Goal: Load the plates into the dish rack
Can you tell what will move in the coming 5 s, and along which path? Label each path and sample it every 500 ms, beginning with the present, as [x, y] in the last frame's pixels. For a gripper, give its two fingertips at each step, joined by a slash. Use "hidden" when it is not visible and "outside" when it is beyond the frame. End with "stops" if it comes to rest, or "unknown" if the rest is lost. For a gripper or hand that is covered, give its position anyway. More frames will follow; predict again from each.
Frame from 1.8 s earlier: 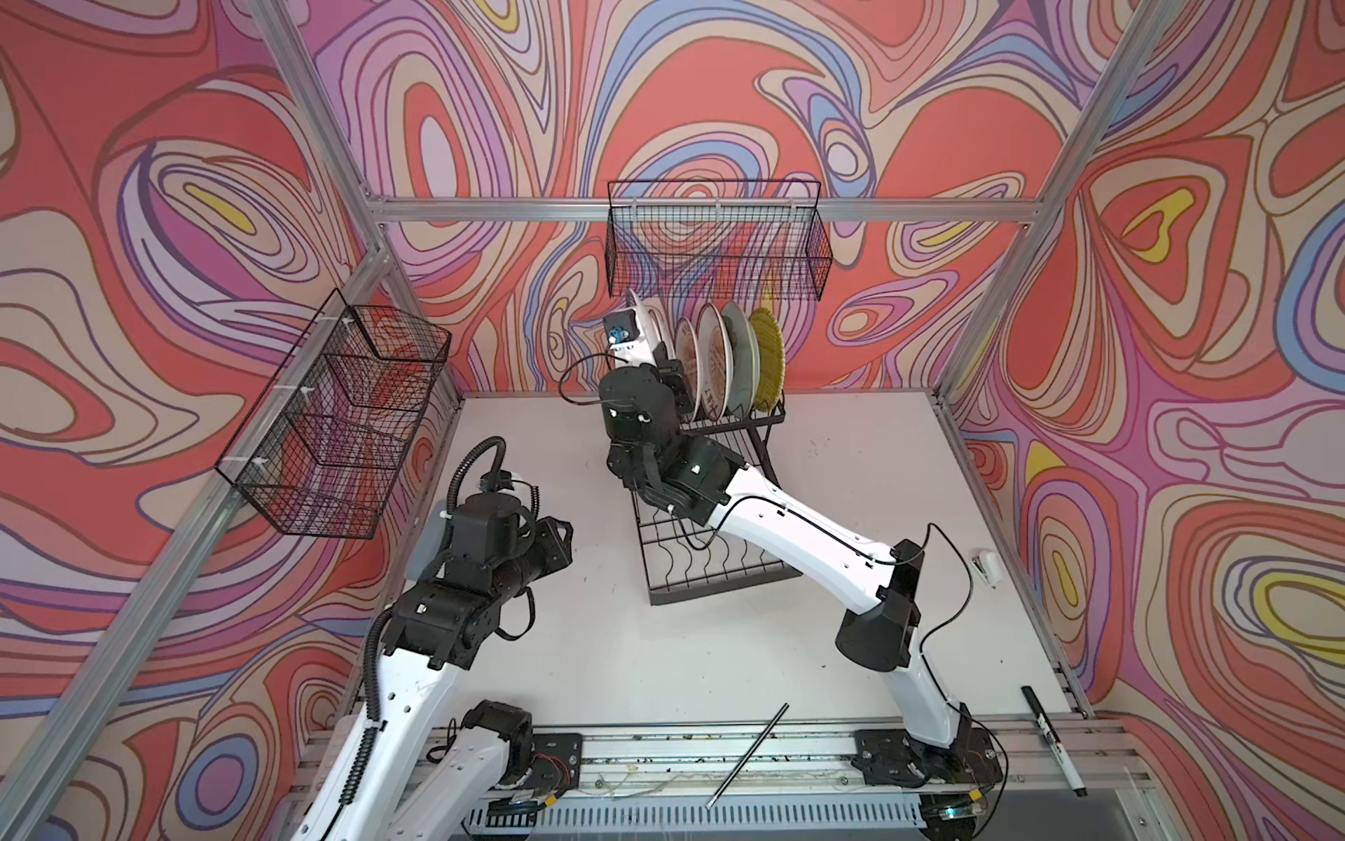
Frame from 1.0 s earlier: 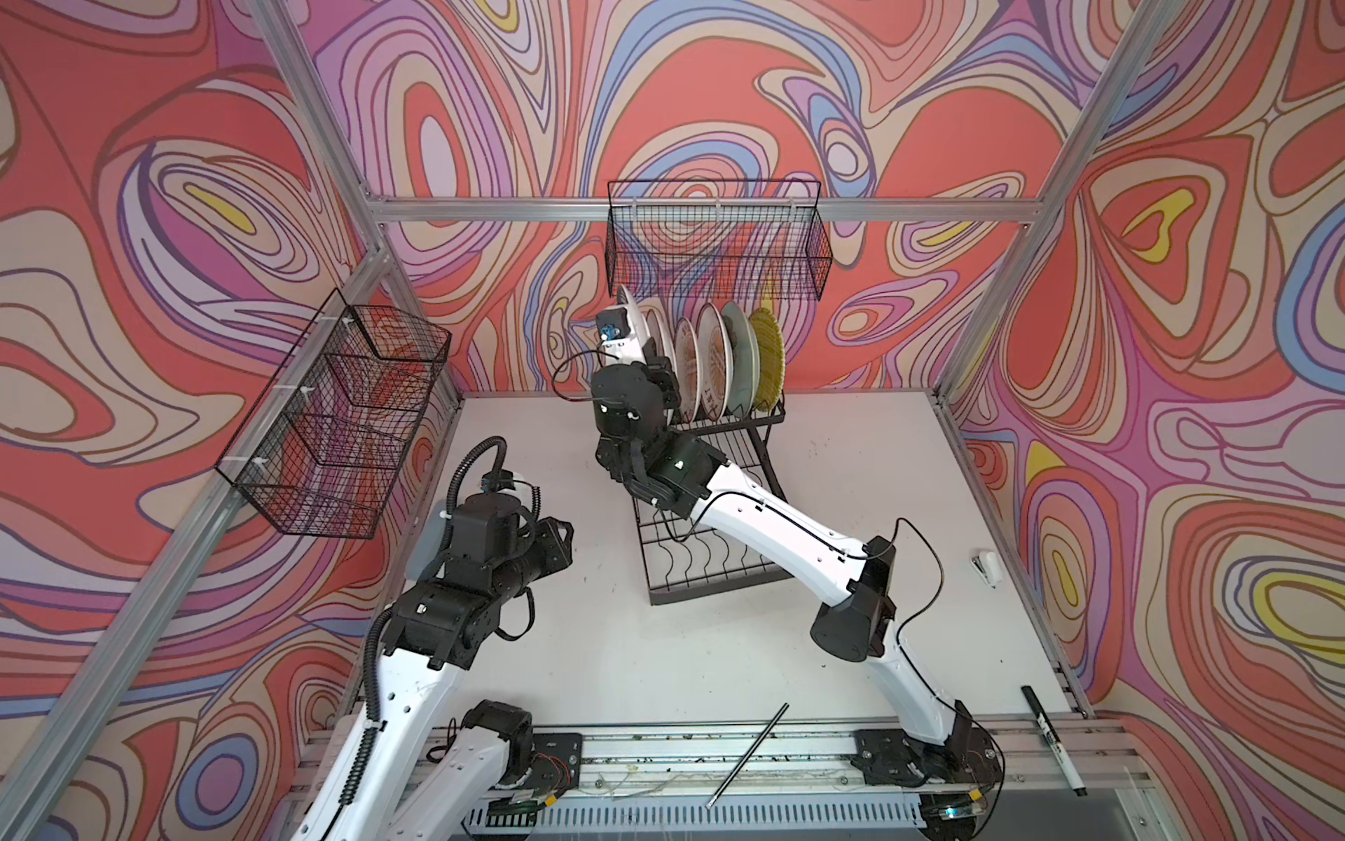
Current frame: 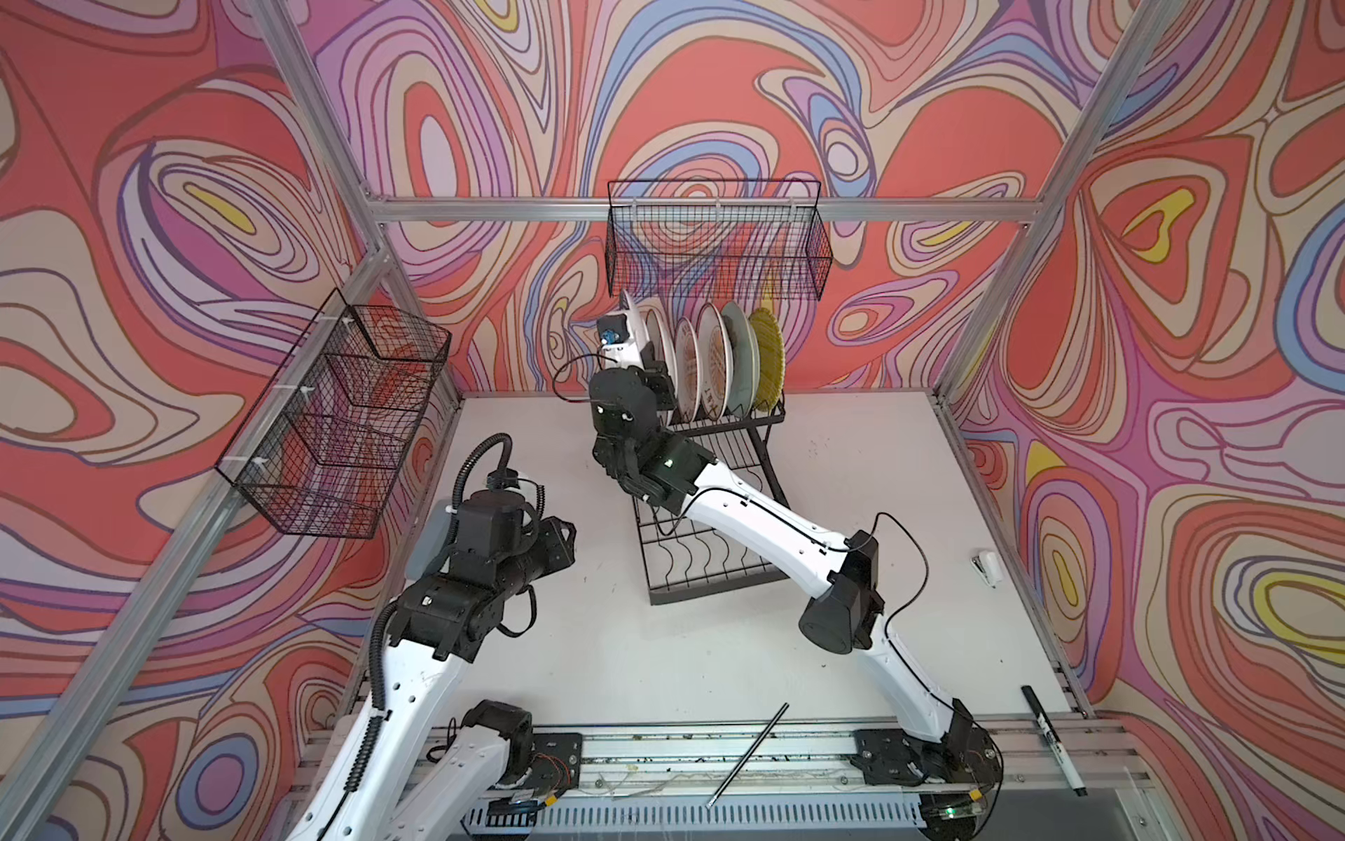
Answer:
robot's right gripper: [648, 344]/[649, 344] [644, 356]/[645, 356] [642, 359]/[643, 359] [641, 363]/[642, 363] [637, 363]/[644, 362] [627, 363]/[645, 361] [620, 362]/[638, 359] [614, 366]/[628, 363] [607, 371]/[630, 365] [605, 364]/[633, 357] [609, 345]/[643, 337]

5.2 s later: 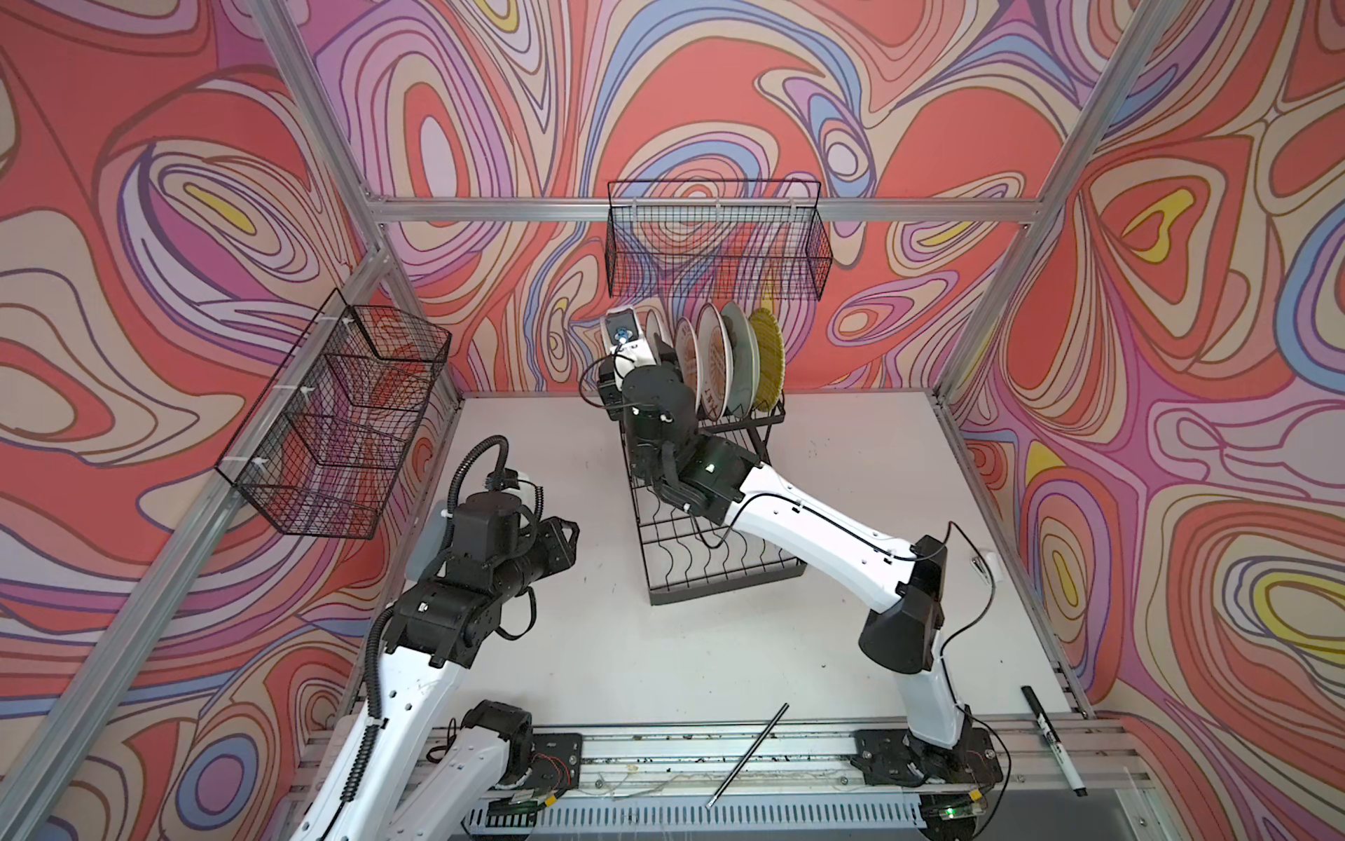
robot's left gripper: [561, 533]/[578, 527] [568, 534]/[585, 527] [573, 528]/[594, 520] [576, 525]/[606, 515] [573, 529]/[618, 514] [576, 531]/[623, 513] [558, 512]/[609, 499] [522, 522]/[576, 518] [492, 523]/[543, 512] [514, 512]/[562, 508] [514, 512]/[563, 509]
robot's right gripper: [619, 346]/[653, 337] [675, 370]/[712, 361] [751, 403]/[787, 400] [778, 449]/[824, 447] [792, 452]/[851, 453] [816, 452]/[874, 461] [872, 460]/[930, 480] [896, 459]/[949, 480] [891, 469]/[944, 487] [882, 468]/[933, 482] [872, 480]/[922, 491]

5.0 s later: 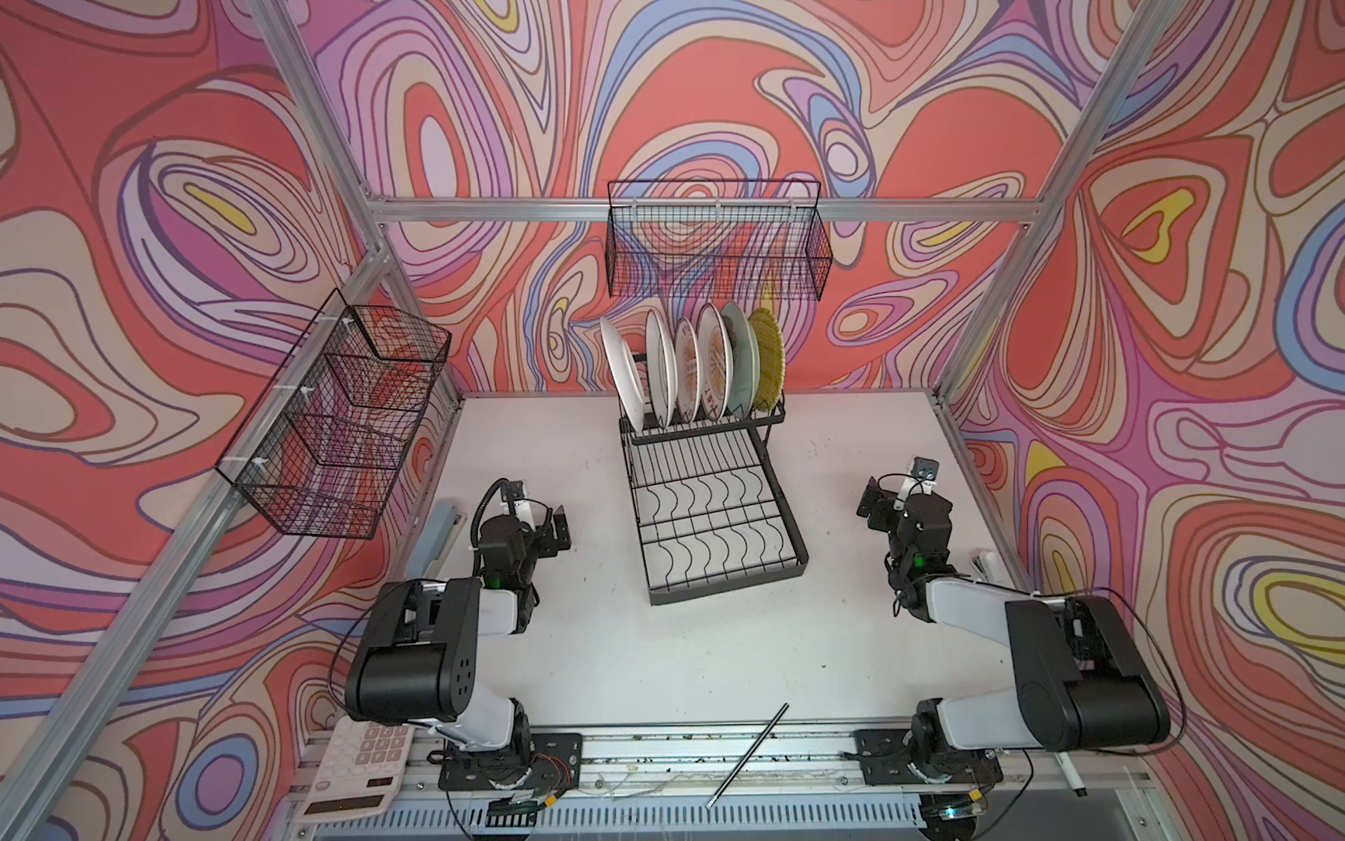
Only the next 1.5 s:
robot's right gripper: [872, 480]/[922, 491] [837, 504]/[884, 502] [848, 483]/[895, 486] [848, 484]/[895, 487]

